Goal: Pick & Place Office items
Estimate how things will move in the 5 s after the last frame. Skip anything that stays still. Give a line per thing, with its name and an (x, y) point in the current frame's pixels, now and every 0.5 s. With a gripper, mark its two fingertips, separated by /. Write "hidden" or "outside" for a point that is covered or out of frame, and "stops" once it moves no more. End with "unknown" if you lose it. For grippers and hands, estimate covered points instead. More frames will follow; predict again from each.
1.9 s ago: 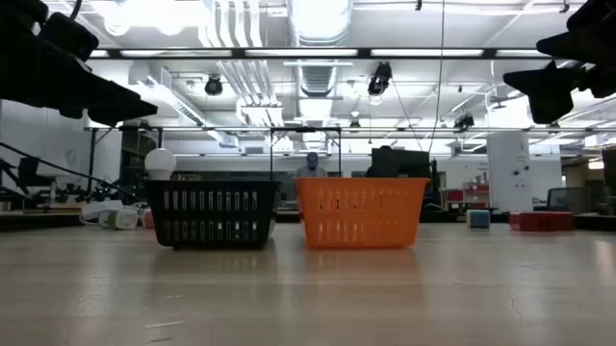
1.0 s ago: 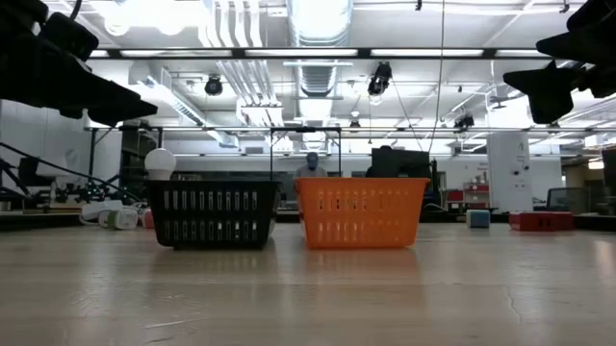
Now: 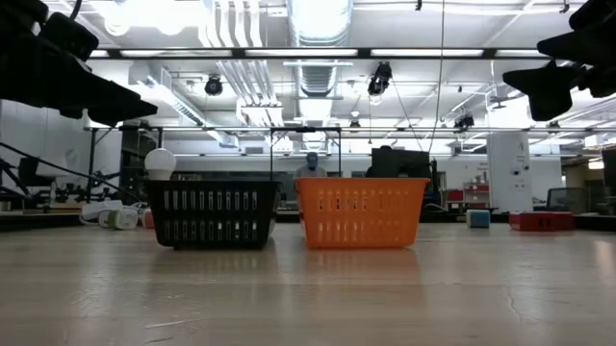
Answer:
robot's right gripper: (538, 51)/(504, 79) (537, 49)/(504, 74) (500, 70)/(491, 97) (490, 73)/(489, 95) (471, 57)/(475, 75) (468, 100)/(482, 108) (476, 148)/(490, 150) (482, 187)/(490, 183) (481, 208)/(487, 206) (480, 224)/(485, 223) (480, 226)/(483, 225)

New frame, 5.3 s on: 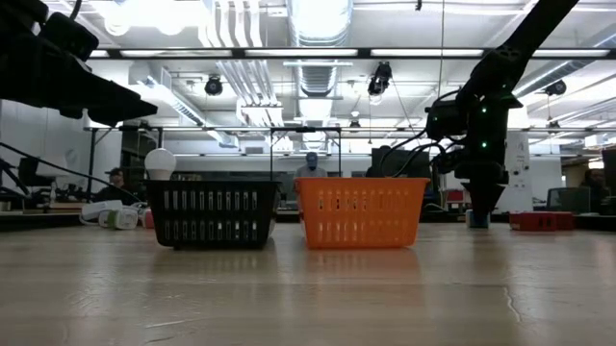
blue and white charger cube: (478, 219) (467, 191) (427, 136) (397, 119) (369, 138) (356, 170) (362, 200) (363, 214) (362, 222) (362, 228) (362, 230)
robot's right gripper: (480, 226)/(482, 224) (459, 194)/(463, 195) (423, 137)/(425, 142) (394, 121)/(392, 128) (364, 144)/(362, 151) (356, 179)/(355, 183) (361, 211)/(361, 213) (362, 226)/(361, 227) (362, 226)/(361, 227) (362, 224)/(360, 227) (354, 191)/(353, 197)

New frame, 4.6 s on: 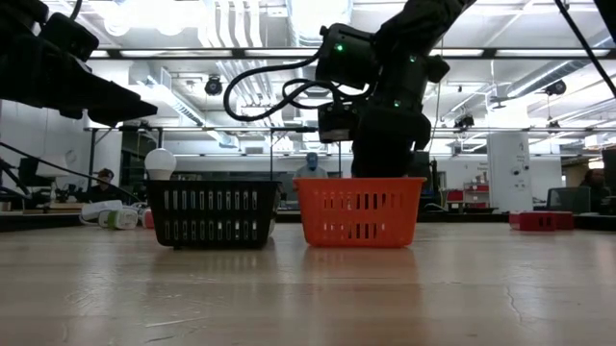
robot's right gripper: (361, 222)/(359, 224) (354, 171)/(353, 178) (371, 82)/(378, 89) (443, 93)/(460, 92) (473, 122)/(495, 117) (491, 149)/(522, 146) (505, 173)/(543, 172) (504, 193)/(547, 191) (506, 208)/(552, 207) (510, 220)/(553, 221) (514, 226)/(557, 227)

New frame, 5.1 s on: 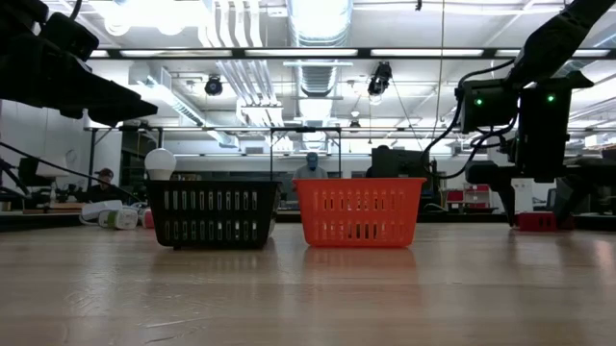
red power adapter: (532, 221) (532, 221) (530, 220) (503, 193) (451, 147) (402, 109) (375, 133) (370, 149) (366, 174) (369, 210) (368, 224)
robot's right gripper: (514, 226)/(555, 227) (515, 226)/(550, 227) (516, 226)/(550, 227) (493, 198)/(523, 198) (433, 144)/(453, 147) (390, 107)/(400, 118) (371, 132)/(373, 145) (365, 137)/(363, 152) (367, 181)/(365, 194) (369, 219)/(368, 226) (366, 217)/(365, 225)

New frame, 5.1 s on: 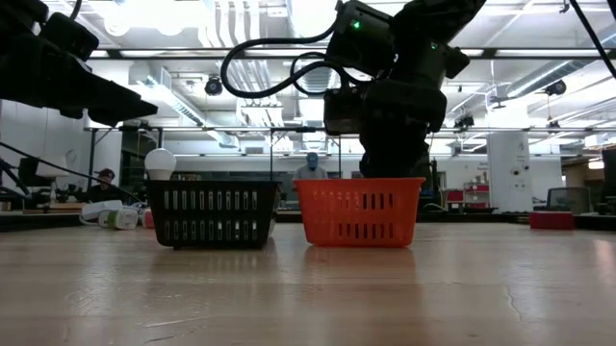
robot's right gripper: (365, 216)/(364, 226) (364, 214)/(363, 225) (357, 179)/(359, 196) (346, 83)/(350, 107) (417, 73)/(418, 87) (455, 97)/(462, 101) (463, 122)/(474, 122) (480, 143)/(493, 141) (494, 158)/(507, 156) (505, 175)/(519, 175) (530, 186)/(545, 185)

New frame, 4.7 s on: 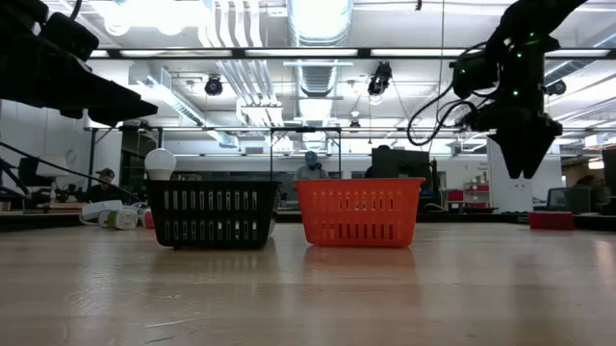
red power adapter: (552, 220) (552, 220) (552, 220) (552, 220) (551, 220) (549, 221) (549, 221) (548, 221) (537, 212) (500, 176) (463, 145)
robot's right gripper: (517, 180)/(531, 179) (532, 187)/(548, 185) (532, 193)/(549, 189) (543, 210)/(559, 205) (542, 220)/(556, 214) (550, 231)/(565, 224) (547, 229)/(563, 223) (548, 228)/(561, 224) (538, 220)/(553, 215) (486, 174)/(503, 180) (428, 136)/(435, 149)

